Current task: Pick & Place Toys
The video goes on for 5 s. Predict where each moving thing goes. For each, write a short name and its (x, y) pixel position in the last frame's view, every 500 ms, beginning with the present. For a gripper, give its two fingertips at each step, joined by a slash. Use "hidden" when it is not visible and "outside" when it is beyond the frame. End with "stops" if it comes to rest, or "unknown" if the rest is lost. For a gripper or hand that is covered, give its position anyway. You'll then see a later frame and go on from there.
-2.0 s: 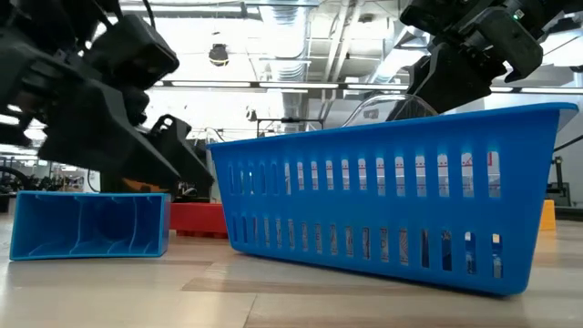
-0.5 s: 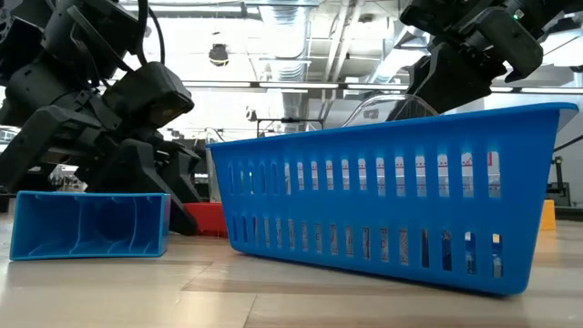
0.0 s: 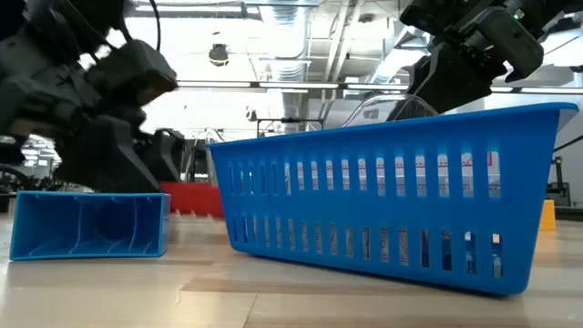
red toy brick: (194, 200) (198, 98) (249, 88) (271, 104) (271, 134) (253, 182) stops
blue toy brick: (90, 225) (90, 225) (90, 225) (90, 225) (90, 225) (90, 225) (90, 225) (90, 225) (90, 225) (107, 223) (124, 222)
robot's left gripper: (186, 208)/(169, 211) (186, 122)/(173, 117) (240, 107)/(242, 102) (251, 116)/(255, 114) (251, 122)/(258, 117) (247, 109)/(252, 102) (194, 62)/(136, 6) (172, 151)/(74, 89) (173, 203)/(70, 186) (157, 229)/(80, 247) (180, 210)/(117, 220)

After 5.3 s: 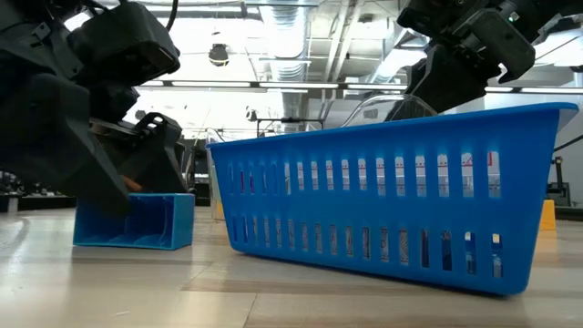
blue toy brick: (134, 220) (137, 220) (144, 218) (150, 175) (189, 103) (279, 74) hidden hidden hidden hidden hidden
robot's left gripper: (186, 209)/(128, 217) (188, 207)/(132, 210) (195, 222)/(154, 232) (194, 218)/(157, 228) (241, 64)/(215, 43) (298, 82)/(306, 73) (326, 80)/(331, 64) (359, 124)/(367, 113) (355, 131)/(365, 119) (335, 81)/(336, 59) outside
robot's right gripper: (393, 127)/(386, 128) (388, 133)/(383, 133) (387, 132)/(382, 132) (387, 132)/(382, 132) (387, 132)/(382, 132) (381, 118)/(375, 119) (374, 18)/(371, 24) (399, 2)/(397, 5) (400, 7)/(398, 9) (400, 17)/(399, 18) (395, 22)/(396, 24)

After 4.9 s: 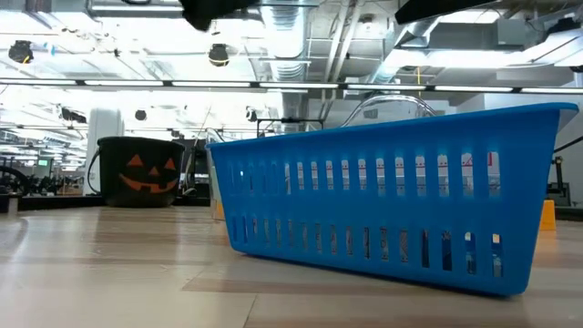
robot's left gripper: (262, 1)/outside outside outside outside outside outside outside outside outside outside outside

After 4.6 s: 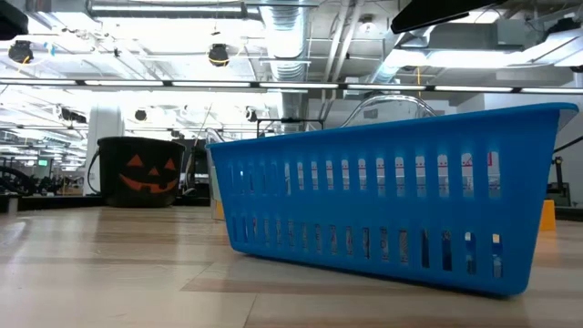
purple plush die: hidden hidden hidden hidden (2, 168) (53, 122) (138, 47) (217, 7) (271, 36) (311, 74) (328, 115)
robot's left gripper: outside outside outside outside outside outside (113, 28)/outside outside (258, 28)/(277, 14) (301, 85)/(325, 73) (316, 120)/(342, 110)
robot's right gripper: (394, 28)/(392, 32) (395, 29)/(392, 33) (394, 30)/(391, 34) (395, 31)/(391, 35) (392, 35)/(389, 39) (392, 35)/(389, 39) (392, 35)/(389, 39) (394, 38)/(390, 41) (396, 41)/(392, 44) (406, 42)/(400, 45) (405, 38)/(400, 42)

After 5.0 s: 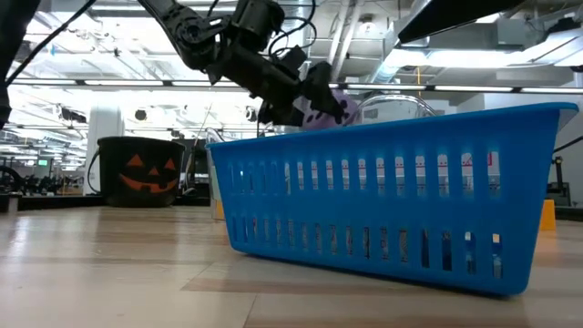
robot's left gripper: (316, 120)/(342, 110) (317, 125)/(344, 114) (321, 148)/(349, 139) (318, 153)/(346, 145) (316, 155)/(345, 148) (316, 155)/(345, 148) (318, 142)/(347, 131) (324, 146)/(351, 134) (323, 144)/(348, 133) (324, 143)/(348, 133) (315, 145)/(342, 138)

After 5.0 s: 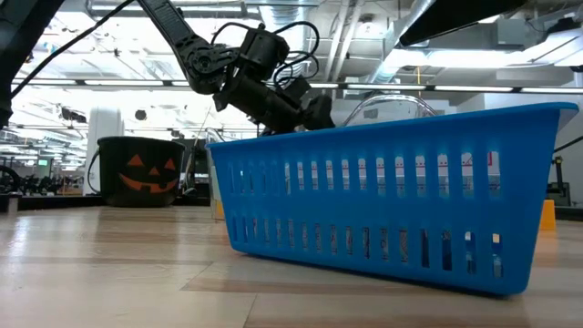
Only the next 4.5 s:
robot's left gripper: (315, 145)/(342, 138) (310, 148)/(339, 142) (319, 144)/(346, 136) (321, 139)/(349, 132) (320, 139)/(348, 133) (320, 140)/(348, 133) (318, 142)/(345, 136) (324, 140)/(349, 137) (324, 138)/(349, 135) (337, 126)/(360, 120)
robot's right gripper: (406, 41)/(401, 45) (392, 46)/(392, 48) (374, 63)/(386, 63) (359, 101)/(372, 103) (346, 113)/(358, 116) (339, 124)/(352, 127) (333, 114)/(344, 119) (342, 126)/(352, 129) (347, 128)/(357, 130) (350, 130)/(360, 133)

